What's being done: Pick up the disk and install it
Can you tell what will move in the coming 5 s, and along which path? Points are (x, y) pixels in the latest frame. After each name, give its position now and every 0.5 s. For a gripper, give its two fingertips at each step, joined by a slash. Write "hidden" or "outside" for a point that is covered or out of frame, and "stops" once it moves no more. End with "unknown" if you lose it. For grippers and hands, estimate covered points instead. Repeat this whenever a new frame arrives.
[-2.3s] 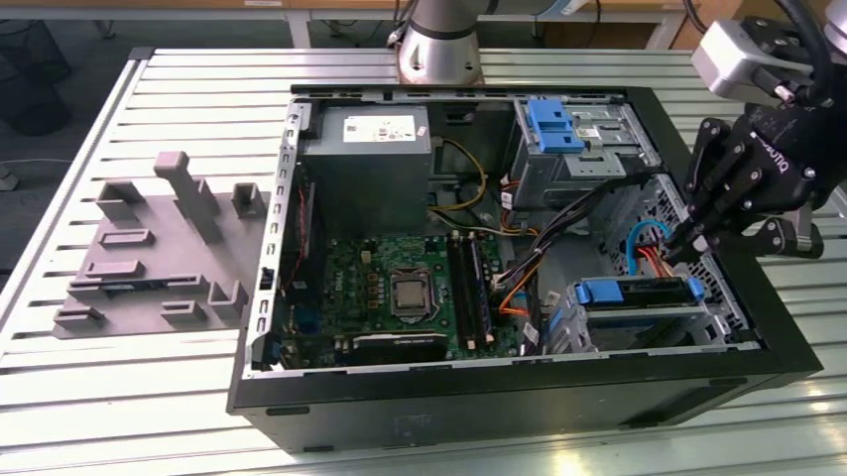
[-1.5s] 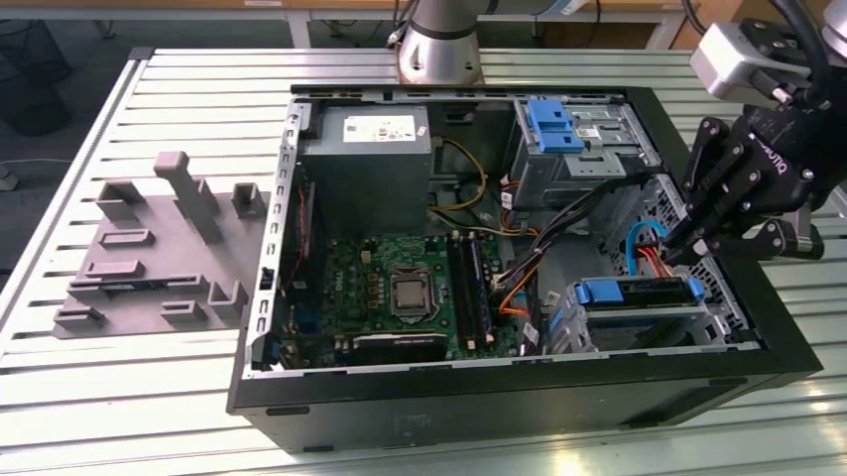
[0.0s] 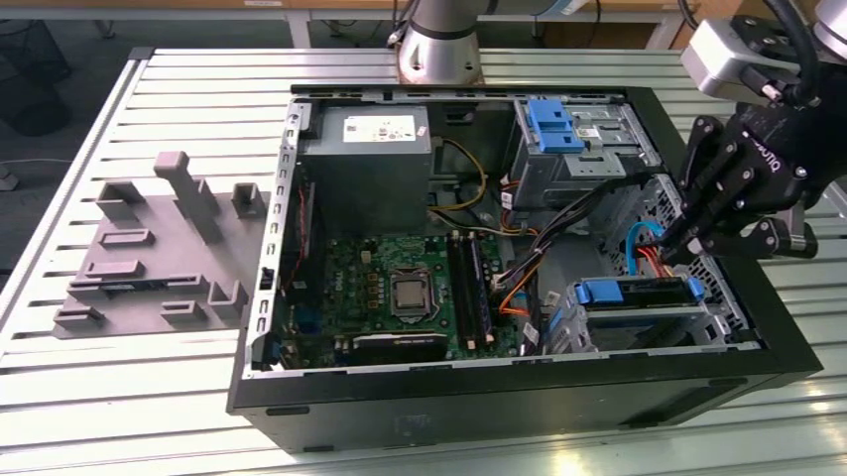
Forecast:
gripper: (671, 245)/(677, 259) (667, 246)/(673, 260) (667, 246)/(672, 260) (667, 246)/(672, 260) (663, 246)/(669, 260) (661, 246)/(666, 260) (661, 247)/(666, 260) (660, 246)/(666, 261) (655, 242)/(663, 263) stops

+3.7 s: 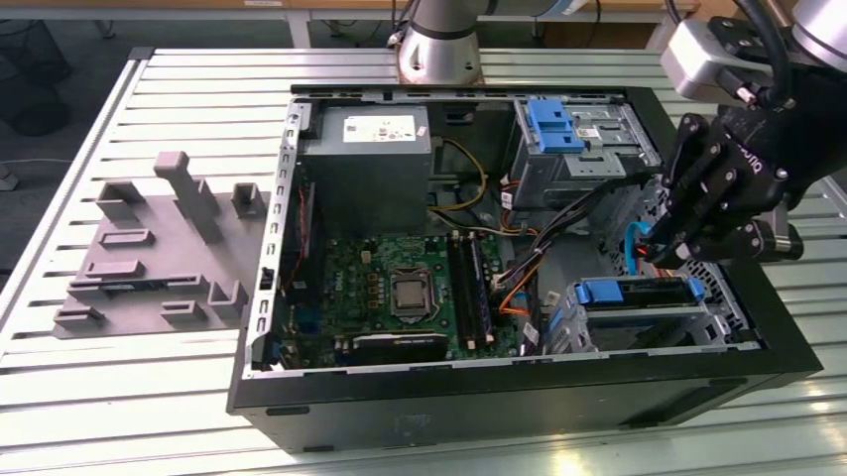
gripper: (659, 246)/(665, 261) (652, 242)/(660, 263) (650, 242)/(657, 263) (649, 247)/(655, 262) (649, 254)/(652, 260) (651, 258)/(653, 264) (651, 259)/(653, 265) (651, 259)/(654, 265) (650, 262)/(653, 268) (649, 266)/(651, 273) (650, 270)/(652, 276)

